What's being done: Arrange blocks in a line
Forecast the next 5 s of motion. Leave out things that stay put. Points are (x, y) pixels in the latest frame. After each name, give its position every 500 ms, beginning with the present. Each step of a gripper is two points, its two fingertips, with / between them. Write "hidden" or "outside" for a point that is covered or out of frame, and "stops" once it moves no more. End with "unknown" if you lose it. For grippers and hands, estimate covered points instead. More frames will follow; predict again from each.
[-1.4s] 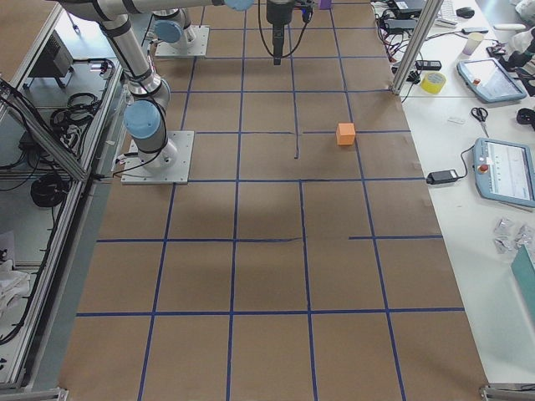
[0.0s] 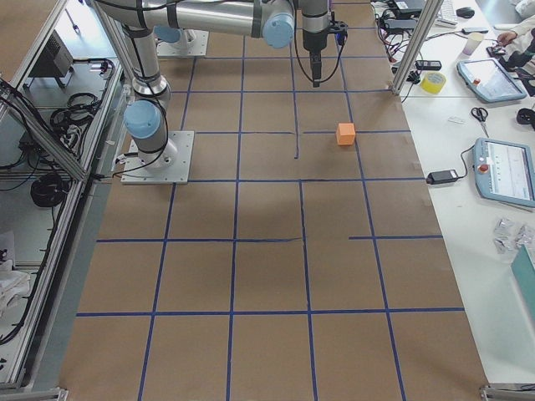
orange block: (346, 134) (346, 134) (346, 134) (346, 134) (346, 134) (346, 133) (345, 112) (344, 99) hidden hidden hidden
robot's right gripper: (315, 71)/(316, 86) (337, 93)/(341, 109) (343, 108)/(347, 124) (349, 115)/(352, 132) (352, 120)/(355, 136) (349, 127)/(351, 142) (352, 120)/(353, 130) (344, 82)/(343, 93) (333, 58)/(331, 70) (326, 56)/(323, 67) (327, 53)/(324, 68)

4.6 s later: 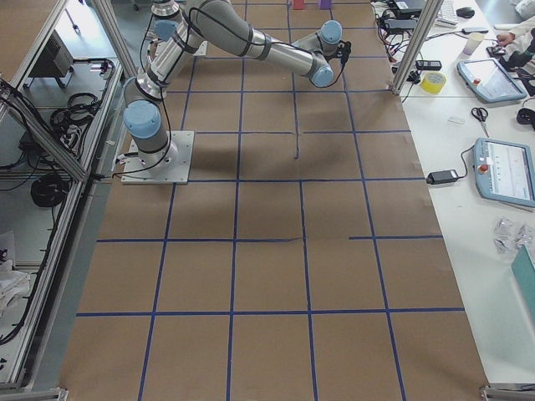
robot's left gripper: outside outside outside (302, 0)/(304, 11) (308, 28)/(311, 39) (311, 43)/(313, 53) (314, 48)/(309, 58) (321, 49)/(313, 59) (320, 53)/(312, 63) stops
robot's right gripper: (326, 56)/(323, 67) (327, 52)/(324, 68) (336, 44)/(332, 64) (342, 50)/(338, 69) (315, 56)/(317, 72) (307, 51)/(312, 67) (303, 47)/(308, 63) (298, 43)/(302, 59) (292, 47)/(295, 63) stops

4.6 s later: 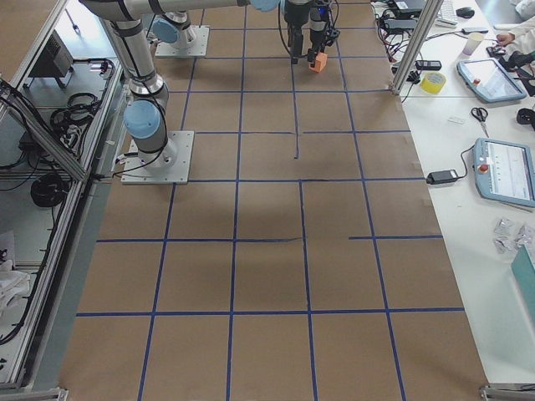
robot's left gripper: (321, 56)/(313, 65) (323, 56)/(315, 66) (322, 59)/(316, 65) (324, 43)/(320, 50) (325, 10)/(323, 18) outside outside outside outside outside outside

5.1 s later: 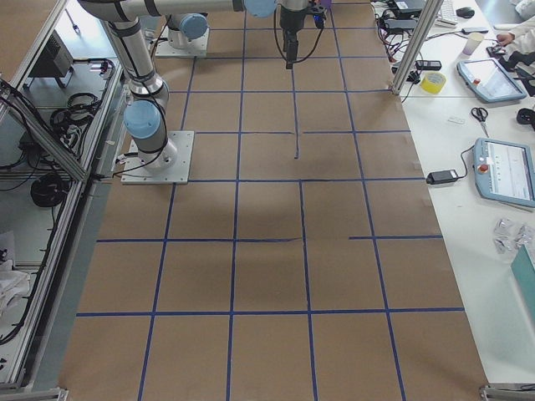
robot's left gripper: outside outside/(313, 3) (312, 0)/(313, 5) (313, 1)/(313, 5) (313, 1)/(313, 5) (313, 1)/(313, 6) (312, 1)/(313, 6) (312, 1)/(313, 6) outside/(313, 5) outside outside

